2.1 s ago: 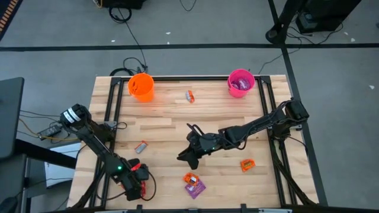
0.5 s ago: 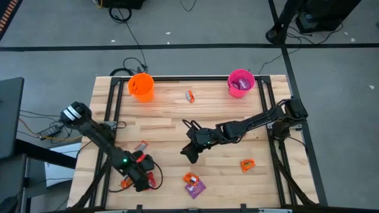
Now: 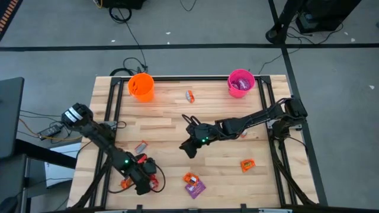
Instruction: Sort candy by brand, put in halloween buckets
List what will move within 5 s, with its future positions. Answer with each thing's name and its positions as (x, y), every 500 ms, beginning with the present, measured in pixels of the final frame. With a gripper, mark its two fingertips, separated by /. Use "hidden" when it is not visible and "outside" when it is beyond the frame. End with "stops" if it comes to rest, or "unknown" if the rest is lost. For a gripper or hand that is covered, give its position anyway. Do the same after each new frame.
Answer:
red candy packet: (152, 182) (159, 170) (164, 155) (171, 142) (175, 143) (179, 133) (200, 101) hidden hidden (240, 85) hidden
robot's left gripper: (150, 176)/(151, 177) (158, 166)/(158, 166) (160, 145)/(160, 145) (168, 139)/(168, 139) (170, 139)/(170, 139) (167, 136)/(169, 139) (162, 142)/(163, 145) (161, 138)/(163, 141) (162, 139)/(163, 142) (163, 143)/(165, 145) (168, 153)/(170, 155)
robot's right gripper: (180, 149)/(182, 146) (181, 146)/(183, 143) (174, 140)/(176, 136) (174, 139)/(175, 135) (174, 141)/(174, 140) (179, 130)/(179, 130) (207, 94)/(207, 94) (232, 79)/(232, 79) (238, 75)/(240, 74) (235, 76)/(239, 74) (213, 81)/(215, 78)

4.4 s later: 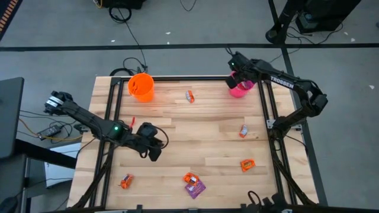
robot's left gripper: (163, 142)/(164, 145) (168, 153)/(170, 155) (173, 142)/(175, 144) (178, 144)/(179, 145) (175, 158)/(176, 159) (179, 164)/(179, 165) (182, 179)/(182, 180) (180, 186)/(180, 187) (176, 188)/(176, 189) (178, 194)/(179, 195) (184, 193)/(184, 194)
robot's right gripper: (237, 76)/(241, 74) (217, 80)/(220, 77) (201, 97)/(202, 94) (198, 113)/(198, 111) (198, 132)/(198, 130) (202, 153)/(202, 151) (200, 179)/(201, 177) (203, 191)/(204, 189) (208, 187)/(210, 183) (205, 187)/(208, 182) (200, 194)/(203, 189)

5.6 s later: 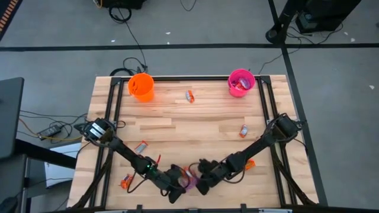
purple candy packet: (189, 181) (210, 150) (231, 119) (242, 90) (240, 78) (240, 80) (241, 83) hidden hidden hidden hidden
orange candy packet with white label: (184, 174) (182, 167) (181, 160) (180, 157) stops
robot's left gripper: (188, 189)/(188, 190) (190, 179)/(191, 181) (187, 156)/(187, 157) (182, 127)/(183, 127) (182, 115)/(183, 116) (180, 106)/(181, 106) (179, 97)/(182, 100) (185, 91)/(189, 94) (185, 90)/(191, 95) (186, 95)/(189, 98) (177, 90)/(177, 90)
robot's right gripper: (198, 182)/(198, 182) (210, 164)/(210, 164) (233, 128)/(233, 128) (246, 93)/(246, 93) (244, 82)/(244, 82) (240, 83)/(242, 82) (230, 80)/(234, 78) (220, 88)/(224, 86) (219, 91)/(223, 89) (219, 91)/(223, 89) (218, 100)/(222, 97)

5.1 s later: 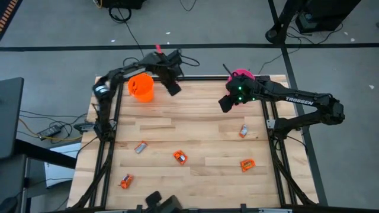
small orange and silver candy bar: (243, 131) (243, 131) (243, 131) (243, 131) (243, 131) hidden (243, 131) hidden hidden (210, 109) (207, 99)
robot's left gripper: (171, 87)/(171, 87) (148, 73)/(148, 73) (140, 82)/(141, 83) (137, 78)/(142, 81) (144, 79)/(148, 82) (164, 83)/(167, 86) (172, 85)/(175, 89) (177, 93)/(179, 97) (176, 93)/(179, 97) (187, 94)/(189, 99) (191, 88)/(194, 97)
robot's right gripper: (218, 102)/(222, 100) (219, 112)/(223, 110) (226, 126)/(229, 122) (236, 132)/(241, 130) (243, 132)/(248, 131) (242, 131)/(244, 130) (236, 129)/(236, 129) (236, 131)/(240, 128) (239, 133)/(241, 132) (214, 119)/(214, 119) (204, 97)/(204, 97)

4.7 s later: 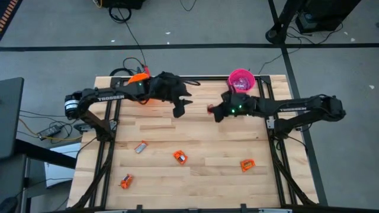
small orange and silver candy bar: (210, 109) (204, 93) (205, 87) (204, 87) hidden hidden (141, 89) hidden hidden hidden hidden
orange candy packet: (248, 164) (248, 164) (248, 164) (248, 164) (248, 164) (248, 164) (248, 164) (248, 164) (248, 164) (248, 164) (234, 153)
robot's left gripper: (191, 95)/(192, 101) (194, 84)/(198, 95) (204, 82)/(207, 95) (204, 83)/(206, 89) (188, 75)/(189, 77) (145, 76)/(147, 78) (138, 80)/(144, 84) (151, 84)/(157, 89) (165, 92)/(171, 97) (174, 100)/(180, 105) (182, 110)/(186, 116)
robot's right gripper: (208, 110)/(209, 110) (204, 92)/(204, 92) (205, 86)/(205, 86) (205, 85)/(205, 86) (209, 96)/(211, 97) (216, 110)/(219, 109) (215, 117)/(218, 116) (230, 144)/(231, 140) (247, 158)/(248, 154) (247, 166)/(249, 161) (247, 166)/(248, 165)

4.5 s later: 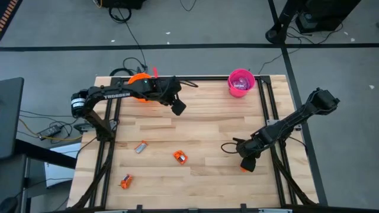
orange candy packet: (248, 164) (234, 153) (221, 143) (210, 133) (206, 127) (203, 121) (190, 108) (178, 98) hidden hidden hidden
robot's left gripper: (174, 100)/(180, 105) (182, 110)/(186, 116) (196, 121)/(198, 126) (199, 118)/(201, 123) (201, 118)/(203, 123) (203, 117)/(203, 117) (194, 107)/(195, 107) (168, 88)/(168, 89) (147, 88)/(148, 89) (140, 87)/(140, 88) (136, 85)/(139, 86)
robot's right gripper: (247, 166)/(249, 161) (247, 166)/(248, 165) (224, 148)/(224, 148) (212, 130)/(212, 130) (207, 119)/(207, 119) (206, 119)/(206, 119) (206, 125)/(209, 122) (204, 131)/(206, 128) (192, 138)/(194, 136) (186, 145)/(188, 142) (181, 144)/(183, 138)

